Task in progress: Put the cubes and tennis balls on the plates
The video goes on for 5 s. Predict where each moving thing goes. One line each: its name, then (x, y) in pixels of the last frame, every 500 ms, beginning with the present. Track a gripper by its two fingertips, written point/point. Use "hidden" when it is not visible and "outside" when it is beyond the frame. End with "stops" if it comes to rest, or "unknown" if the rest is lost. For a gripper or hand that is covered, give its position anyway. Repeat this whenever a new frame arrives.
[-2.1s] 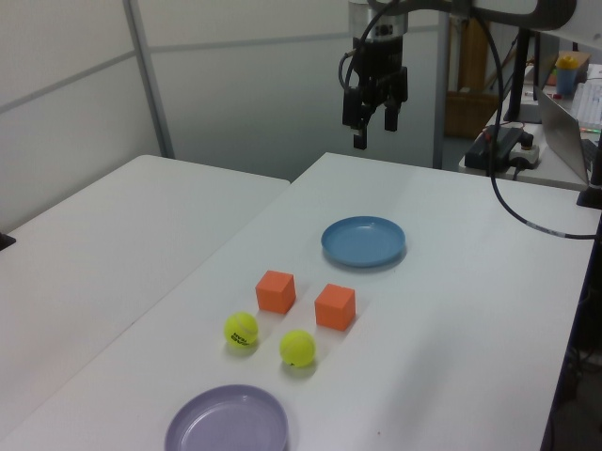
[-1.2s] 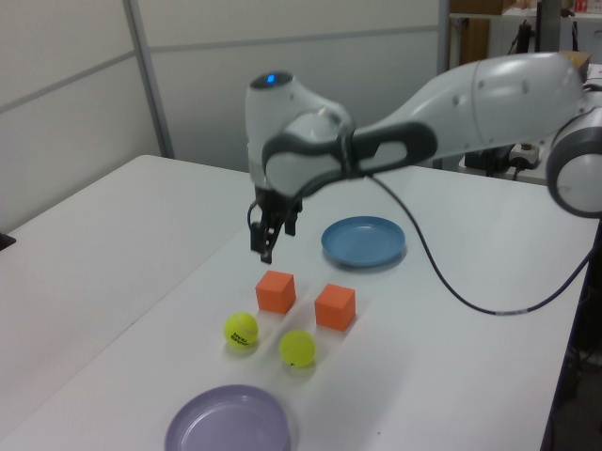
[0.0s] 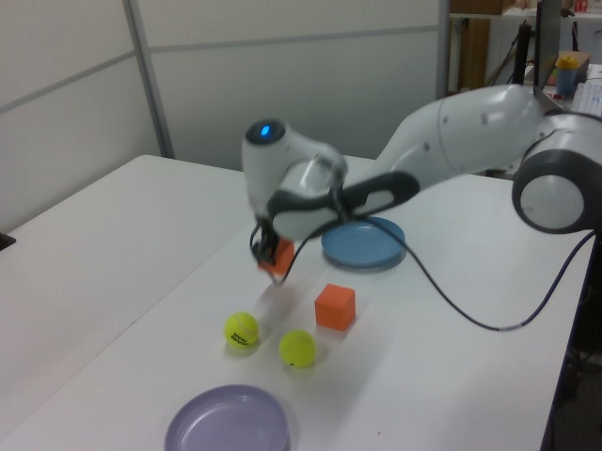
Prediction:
orange cube: (277, 256) (345, 209) (344, 239) (344, 238) (344, 238) hidden (344, 238) stops
orange cube: (335, 307) (335, 307) (335, 307) (335, 307) (335, 307) (335, 303) (329, 266) (370, 214) (378, 210) (364, 228) (364, 228)
gripper: (284, 249)/(271, 269) (352, 198)/(339, 215) (365, 190)/(346, 217) (346, 222)/(333, 253) (343, 272)/(334, 307) (344, 282)/(338, 317) (338, 254)/(328, 278) (386, 194)/(372, 214) (391, 188)/(372, 213) (317, 207)/(296, 232) (248, 274)/(230, 307)

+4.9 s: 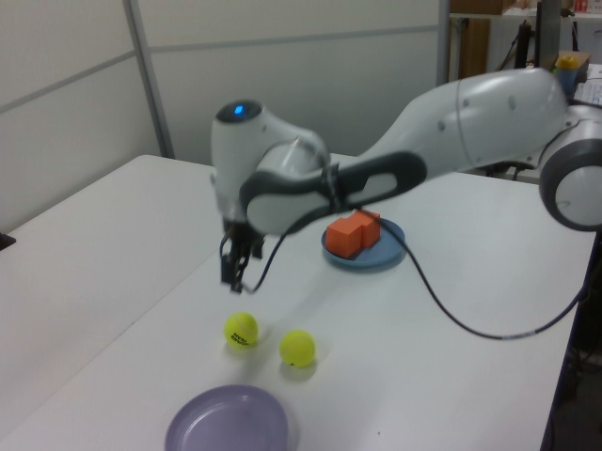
yellow tennis ball: (241, 330) (242, 326) (241, 323) (221, 341) (226, 413) (220, 437) (219, 444) stops
yellow tennis ball: (297, 349) (297, 349) (297, 349) (297, 349) (297, 349) (297, 349) (297, 349) (301, 340) (239, 355) (239, 391) (243, 411)
gripper: (258, 258)/(239, 289) (249, 301)/(237, 337) (252, 312)/(244, 338) (230, 327)/(220, 355) (239, 374)/(223, 420) (264, 313)/(248, 356) (294, 320)/(282, 362) (309, 324)/(300, 358) (246, 336)/(236, 368) (234, 359)/(217, 407) (292, 223)/(271, 257)

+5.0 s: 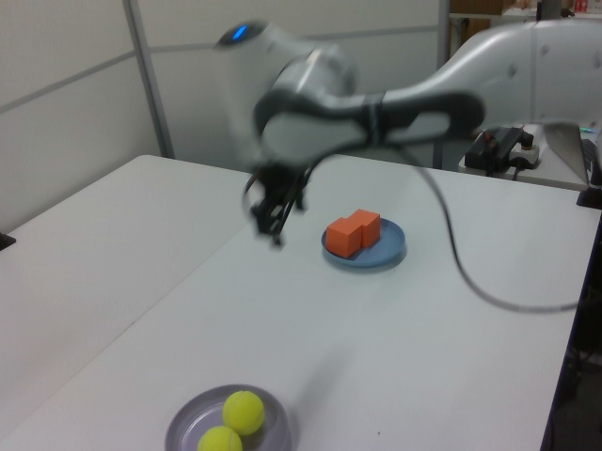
gripper: (300, 212)/(279, 245) (352, 165)/(327, 187) (371, 140)/(344, 160) (426, 114)/(395, 132) (444, 96)/(410, 112) (445, 91)/(408, 104) (448, 91)/(411, 105) (447, 91)/(410, 103) (449, 88)/(411, 101) stops

